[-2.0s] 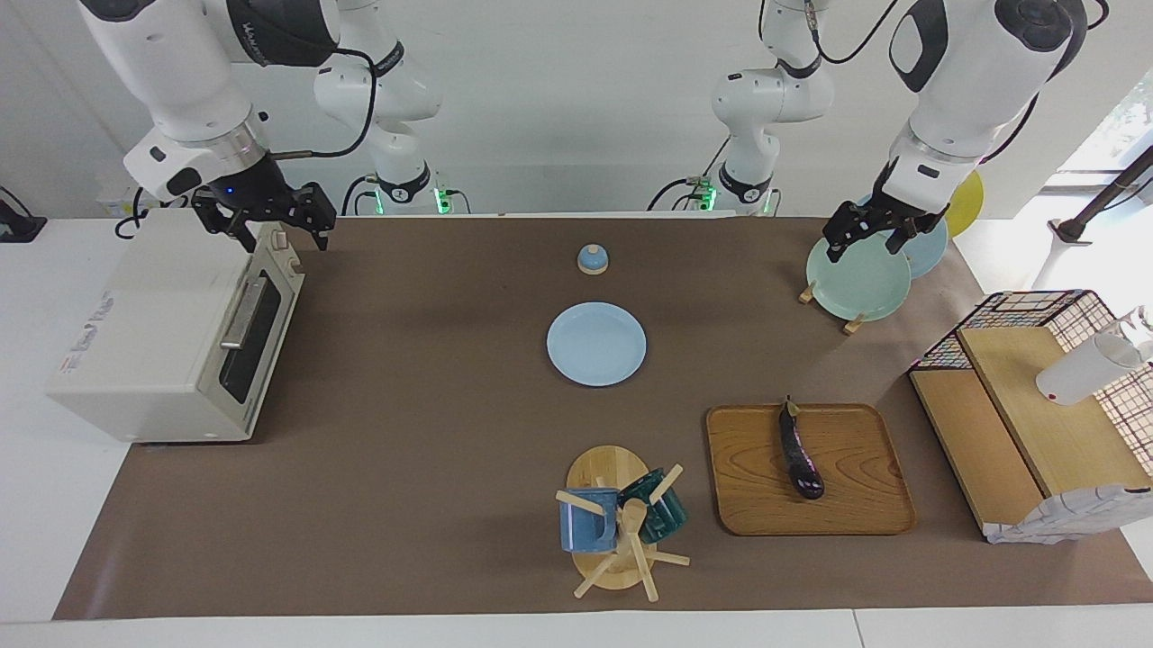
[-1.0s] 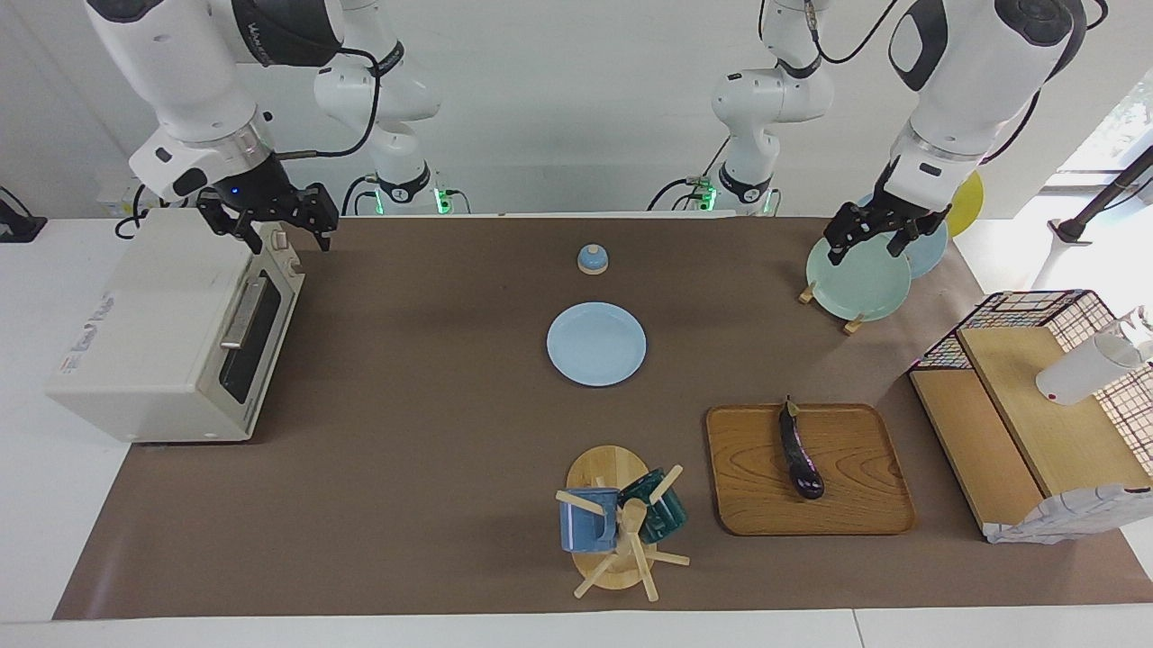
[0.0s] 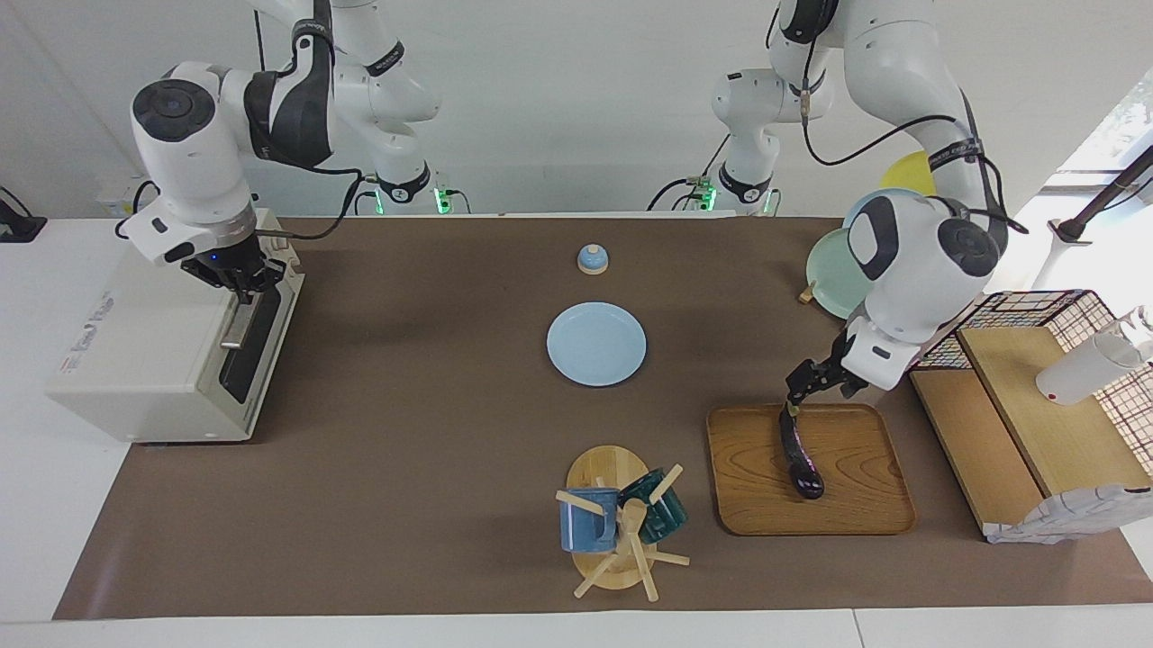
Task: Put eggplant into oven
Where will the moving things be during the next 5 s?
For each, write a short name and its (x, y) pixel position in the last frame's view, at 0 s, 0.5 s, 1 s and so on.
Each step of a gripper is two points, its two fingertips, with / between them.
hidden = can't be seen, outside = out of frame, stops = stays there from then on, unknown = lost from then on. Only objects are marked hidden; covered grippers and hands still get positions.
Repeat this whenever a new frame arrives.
dark purple eggplant: (800, 452) (800, 452) (800, 452) (800, 452) (800, 452) (805, 457) (717, 379) (609, 340) (593, 337) stops
oven door with glass window: (259, 337) (260, 337) (261, 337) (287, 348) (304, 358) (311, 363) stops
robot's left gripper: (802, 397)/(850, 390) (772, 436)/(821, 433) (768, 438)/(818, 437) (772, 439)/(810, 439) (775, 439)/(804, 440) (789, 420)/(804, 420) (670, 340)/(686, 338) (586, 332)/(600, 331) (574, 330)/(588, 329) (576, 333)/(595, 332) (596, 344)/(642, 339)
robot's right gripper: (247, 299)/(248, 299) (238, 314)/(239, 314) (255, 318)/(256, 318) (324, 343)/(325, 343) (356, 365)/(356, 365) (364, 375)/(365, 375) (373, 376)/(374, 376) (387, 374)/(398, 373) (367, 371)/(416, 369) (378, 370)/(428, 368) (393, 368)/(442, 365)

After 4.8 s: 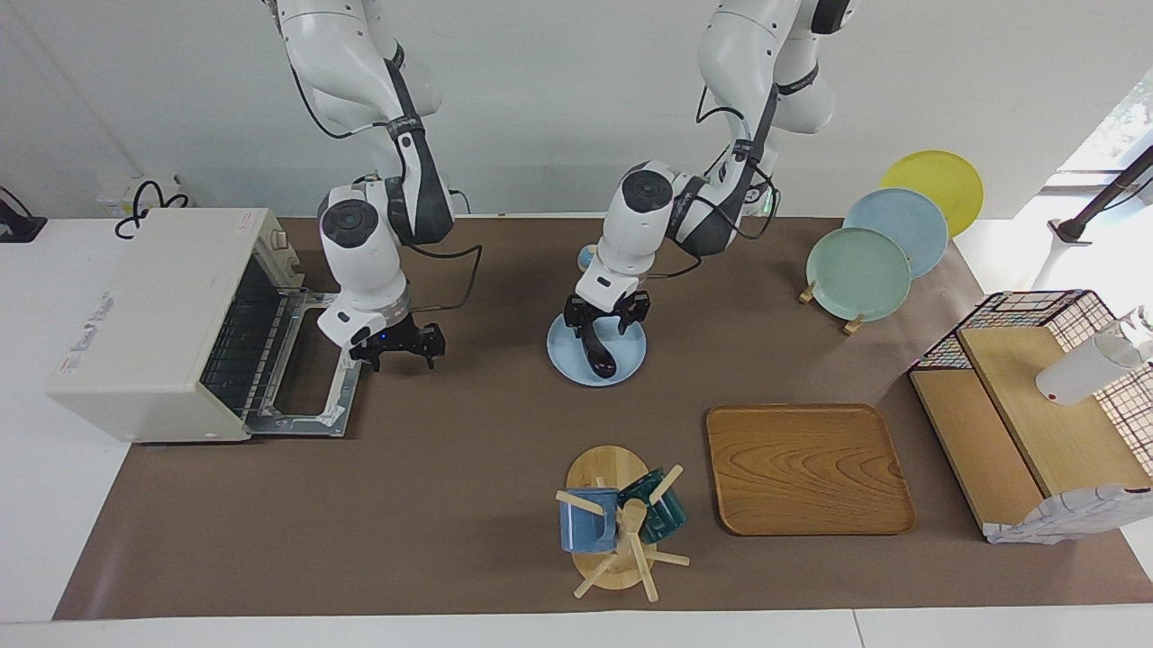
dark purple eggplant: (594, 340) (594, 340) (594, 340) (594, 340) (594, 340) (571, 350) (520, 354) (336, 337) (306, 341) (276, 345) (249, 349)
light blue plate: (596, 344) (596, 344) (596, 344) (596, 344) (596, 344) (576, 352) (524, 355) (346, 333) (313, 340) (279, 347) (249, 353)
robot's left gripper: (580, 339)/(621, 336) (666, 353)/(714, 344) (789, 351)/(841, 345) (838, 277)/(895, 277) (839, 250)/(897, 251) (848, 249)/(908, 248) (848, 250)/(909, 249) (853, 249)/(914, 249) (859, 249)/(919, 249) stops
robot's right gripper: (380, 370)/(430, 367) (465, 355)/(514, 347) (591, 325)/(640, 319) (617, 344)/(658, 337) (630, 338)/(649, 334) (616, 340)/(617, 340) (512, 344)/(513, 344) (386, 325)/(387, 325) (313, 333)/(314, 333) (288, 333)/(297, 332) (319, 330)/(346, 325)

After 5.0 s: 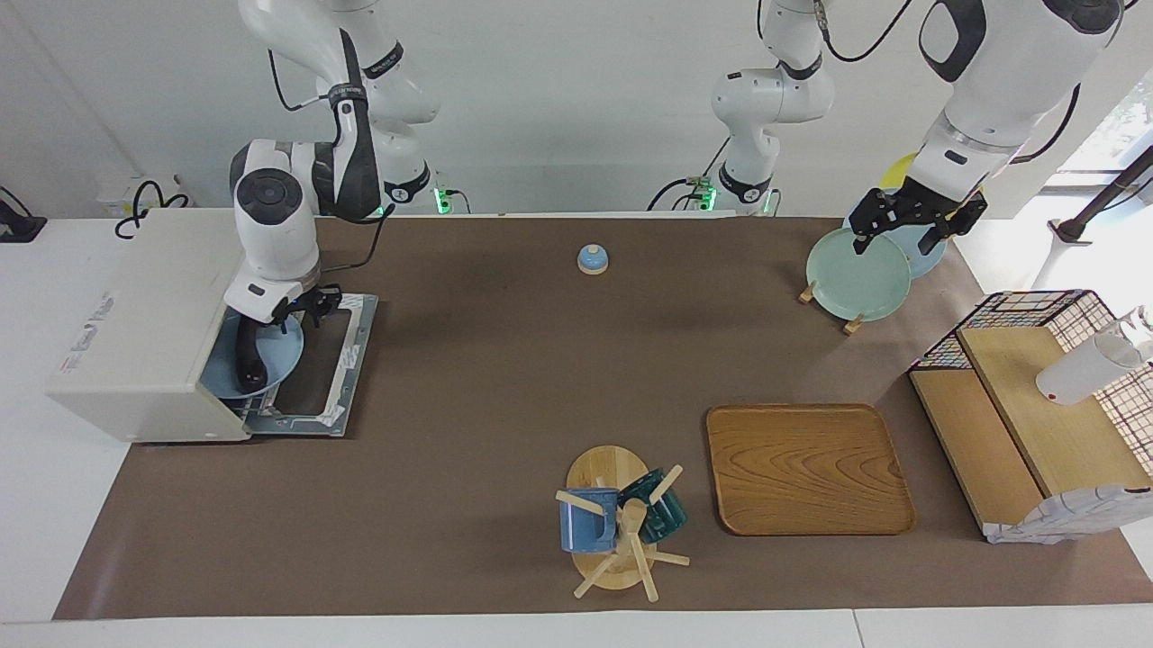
dark purple eggplant: (249, 349) (253, 348) (256, 347) (256, 347) (251, 345) (225, 343) hidden hidden hidden hidden hidden
light blue plate: (249, 353) (254, 352) (258, 351) (257, 351) (252, 349) (227, 347) (216, 347) stops
oven door with glass window: (314, 364) (314, 364) (314, 364) (313, 363) (308, 359) (279, 343) (262, 337) stops
robot's right gripper: (311, 329)/(342, 323) (390, 360)/(390, 360) (374, 365)/(374, 364) (368, 363)/(369, 363) (356, 352)/(356, 352) (284, 317)/(284, 317) (248, 297)/(263, 295) (239, 263)/(304, 253) (262, 254)/(327, 248) stops

